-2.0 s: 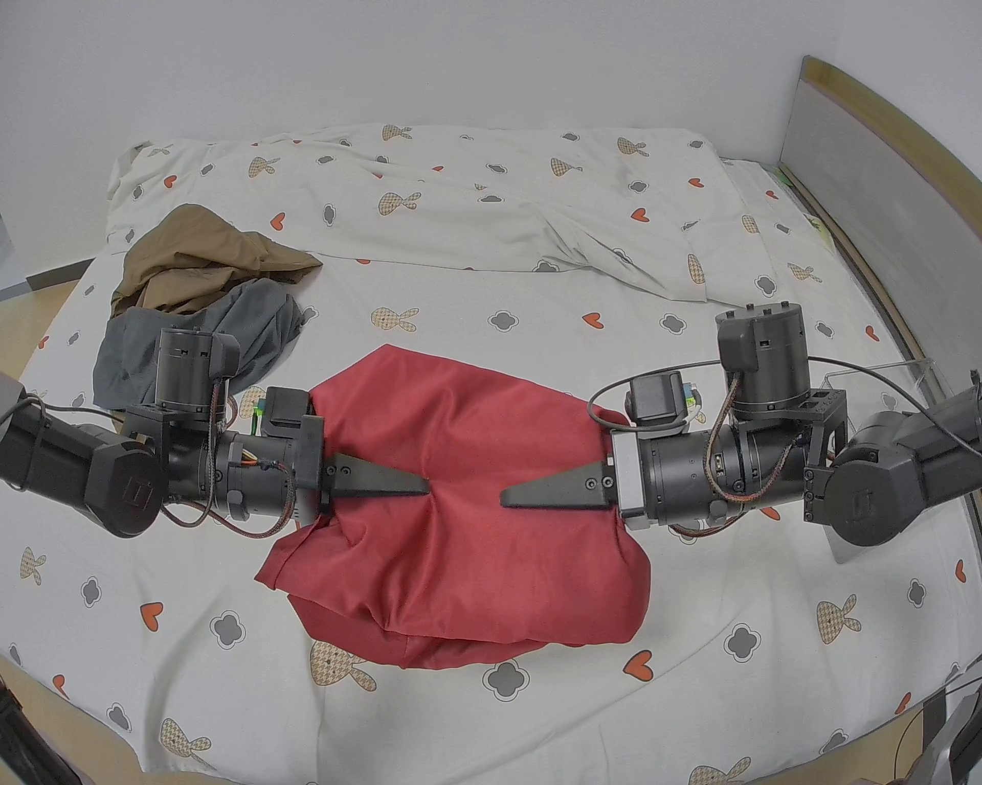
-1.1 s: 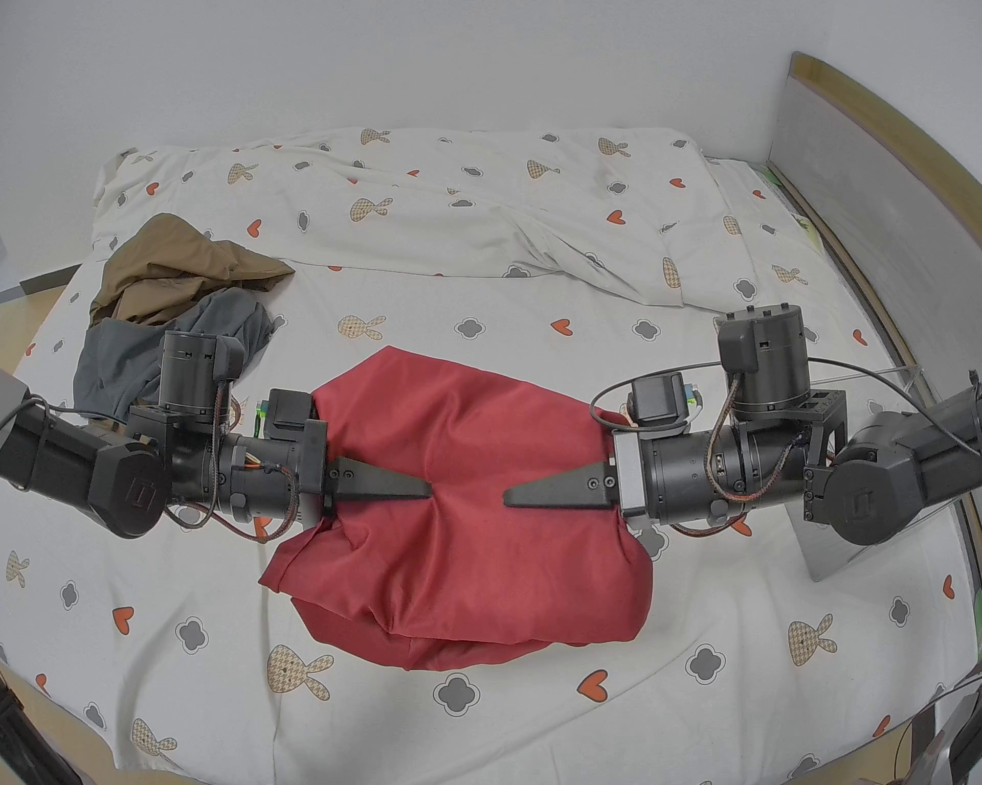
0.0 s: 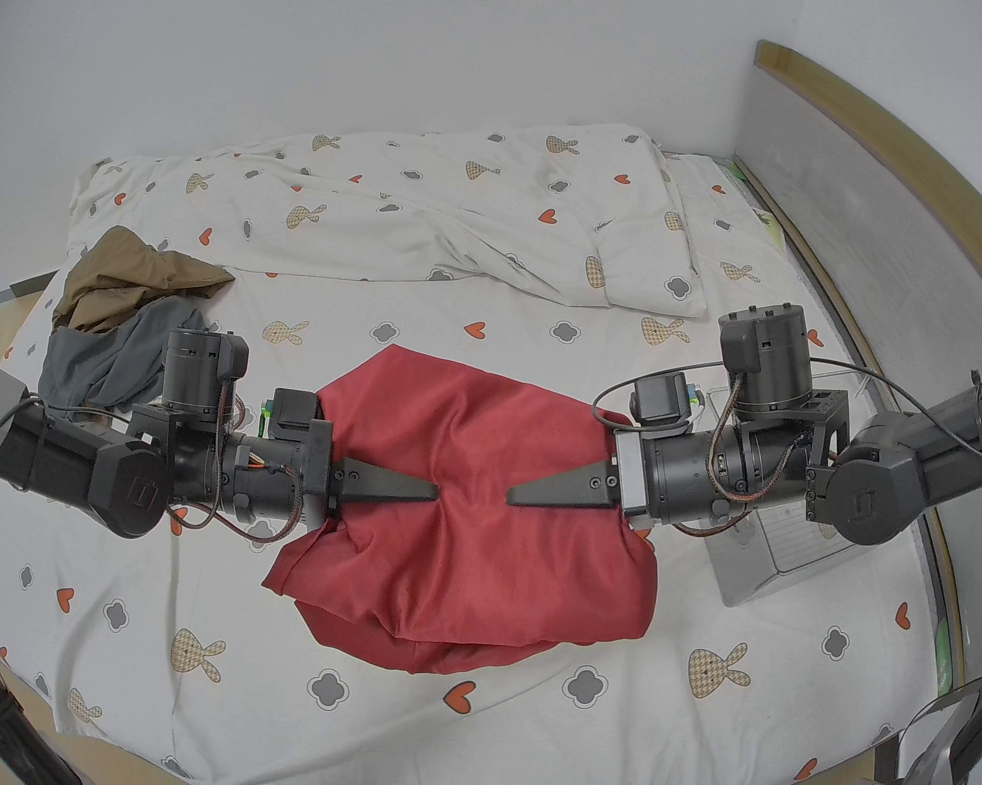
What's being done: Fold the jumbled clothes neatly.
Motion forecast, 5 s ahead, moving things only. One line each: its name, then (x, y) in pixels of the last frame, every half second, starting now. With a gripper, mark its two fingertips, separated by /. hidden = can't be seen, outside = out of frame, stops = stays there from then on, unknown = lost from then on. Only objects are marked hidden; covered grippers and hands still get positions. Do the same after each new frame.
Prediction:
red garment: (466, 515) (473, 515) (481, 515) (523, 502) (572, 485) (621, 471) (671, 468) (690, 474) (691, 481) (688, 489) (684, 494)
clear storage bin: (813, 477) (751, 486) (698, 495) (687, 497) stops
robot's left gripper: (432, 492)/(435, 486) (441, 494)/(445, 488) (451, 494)/(455, 488) (473, 493)/(478, 487) (542, 475)/(548, 469) (607, 465)/(615, 459) (661, 459)/(669, 454) (682, 470)/(690, 465) (671, 482)/(691, 470) (648, 484)/(706, 449) (626, 483)/(694, 454)
robot's right gripper: (508, 488)/(517, 492) (512, 485)/(520, 489) (526, 488)/(534, 492) (556, 477)/(564, 482) (627, 438)/(634, 443) (693, 416)/(698, 422) (726, 410)/(732, 416) (753, 426)/(759, 430) (745, 437)/(754, 444) (737, 430)/(767, 454) (744, 438)/(774, 461)

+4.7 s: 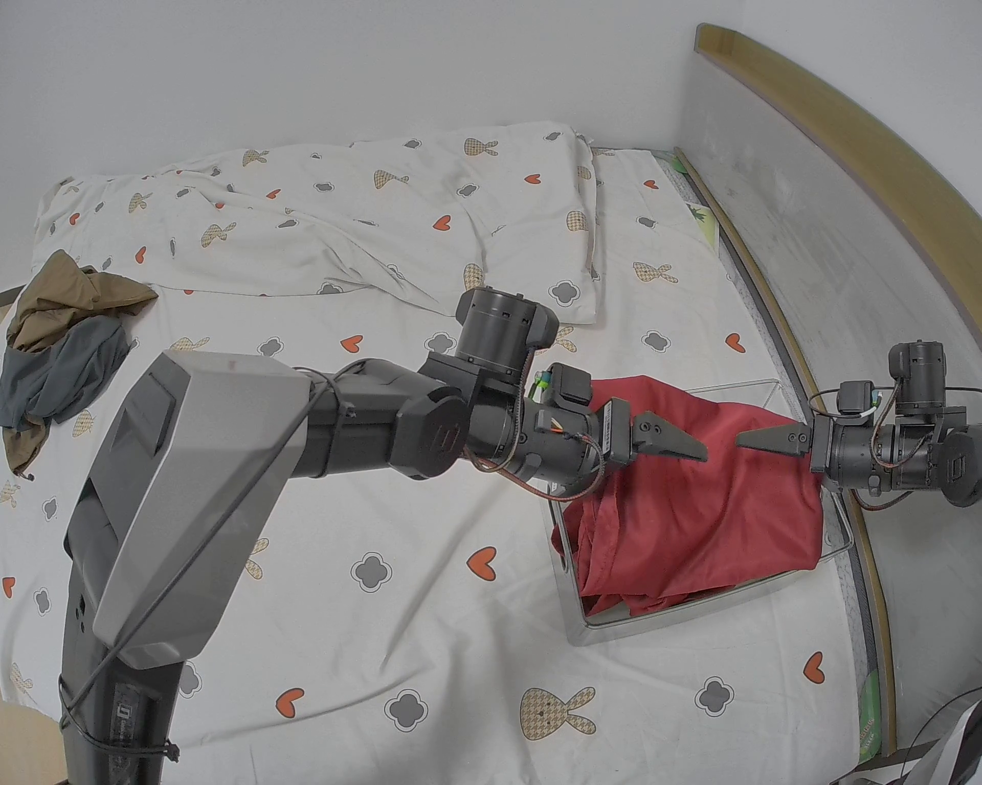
red garment: (687, 492) (682, 496) (676, 499) (669, 503) (665, 506) (663, 508) (658, 514) (652, 520) (628, 520) (605, 520) (595, 520)
clear storage bin: (687, 497) (679, 498) (671, 499) (666, 500) (666, 500) (666, 500) (656, 501) (644, 503) (624, 502) (603, 500) (595, 500)
robot's left gripper: (643, 485)/(704, 450) (597, 499)/(673, 478) (605, 480)/(688, 464) (587, 444)/(676, 428) (578, 402)/(671, 379) (597, 430)/(688, 411) (572, 552)/(650, 542) (555, 561)/(630, 547) (567, 536)/(651, 519) (611, 496)/(706, 468) (593, 404)/(654, 332)
robot's right gripper: (740, 435)/(770, 458) (746, 441)/(777, 462) (755, 444)/(792, 460) (784, 420)/(818, 436) (789, 417)/(822, 432) (766, 424)/(798, 440) (699, 472)/(738, 488) (727, 465)/(764, 485) (732, 471)/(769, 489) (746, 456)/(779, 469) (789, 442)/(822, 451)

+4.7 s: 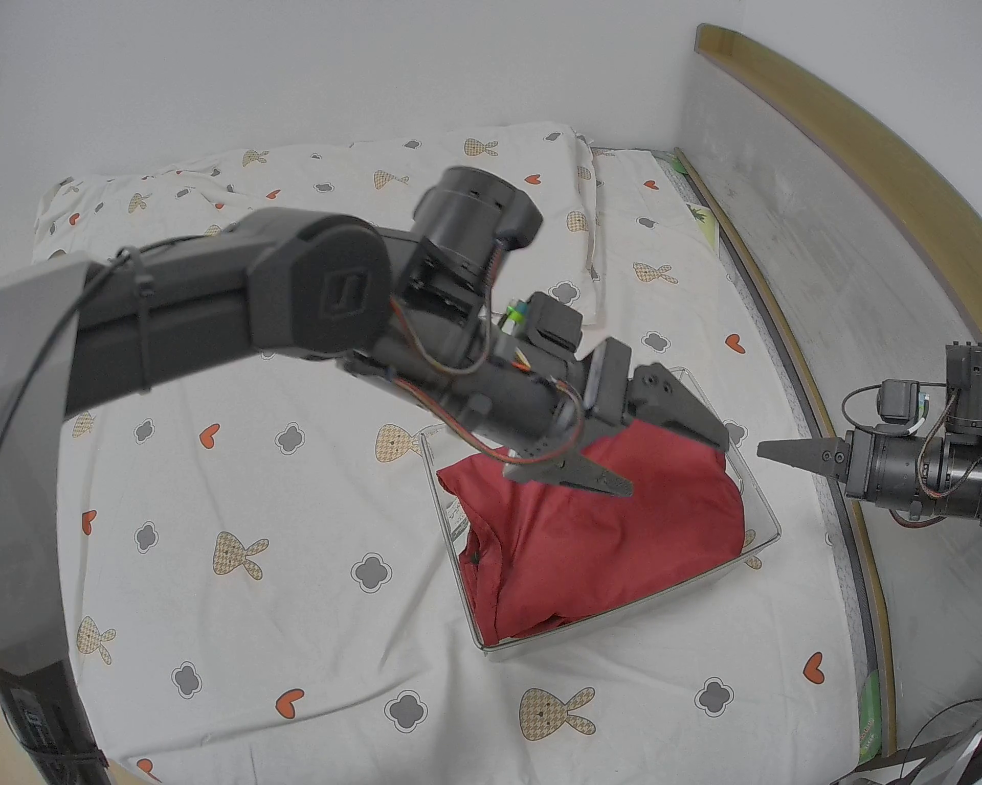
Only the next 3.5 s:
robot's left gripper: (634, 482)/(727, 436) (489, 436)/(552, 396) (189, 574)/(264, 624) (69, 691)/(135, 740) (33, 647)/(90, 679) (36, 650)/(97, 676) (47, 659)/(116, 698) (47, 659)/(116, 699)
robot's right gripper: (764, 443)/(796, 456) (802, 449)/(835, 455) (869, 560)/(904, 530) (872, 681)/(922, 615) (869, 742)/(928, 648) (933, 648)/outside stops

